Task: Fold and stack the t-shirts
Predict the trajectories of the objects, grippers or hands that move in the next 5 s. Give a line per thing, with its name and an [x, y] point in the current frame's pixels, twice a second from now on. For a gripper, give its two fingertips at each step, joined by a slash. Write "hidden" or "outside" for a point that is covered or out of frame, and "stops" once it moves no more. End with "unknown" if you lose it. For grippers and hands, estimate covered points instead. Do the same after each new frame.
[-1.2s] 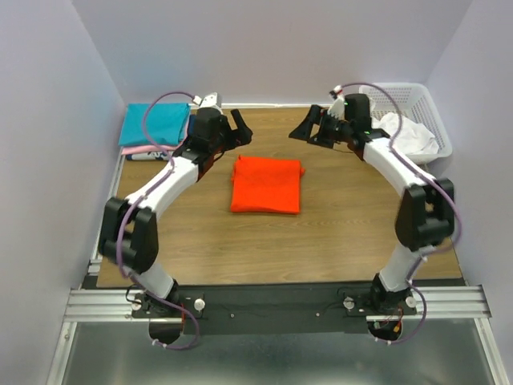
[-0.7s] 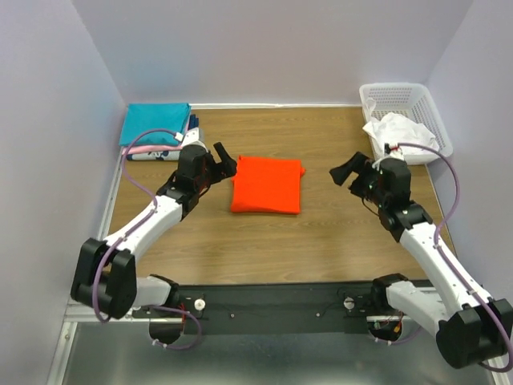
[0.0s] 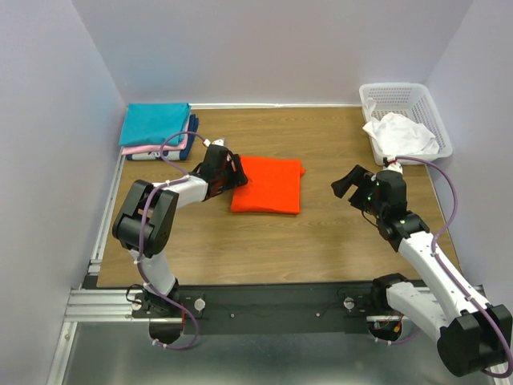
folded orange t-shirt: [267, 185] [271, 186] [266, 180] [237, 162] [197, 138] [183, 119] [180, 104] [175, 96] [167, 110] [161, 119] [156, 122]
robot's left gripper: [230, 184]/[247, 179] [244, 185]/[254, 183] [242, 178]/[242, 178] [218, 154]/[218, 154] [181, 123]/[181, 123] [176, 105]/[176, 105] [173, 89]/[173, 89] [165, 81]/[165, 81] [155, 96]/[155, 96] [144, 100]/[144, 100] [126, 101]/[149, 107]
robot's right gripper: [334, 184]/[355, 195] [335, 185]/[356, 195] [340, 185]/[362, 196] [342, 187]/[365, 198] [345, 189]/[369, 200] [345, 193]/[369, 204] [346, 193]/[370, 204] [346, 193]/[370, 204] [346, 193]/[370, 204] [345, 192]/[369, 203] [343, 190]/[367, 200]

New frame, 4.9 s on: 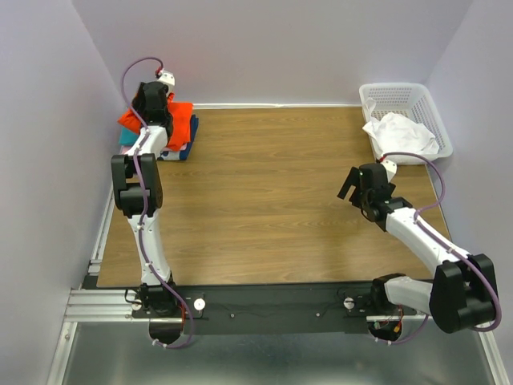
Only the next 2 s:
robot's left gripper: [131, 102]/[147, 106] [125, 101]/[149, 105] [135, 89]/[161, 89] [165, 115]/[191, 108] [194, 180]/[217, 172]

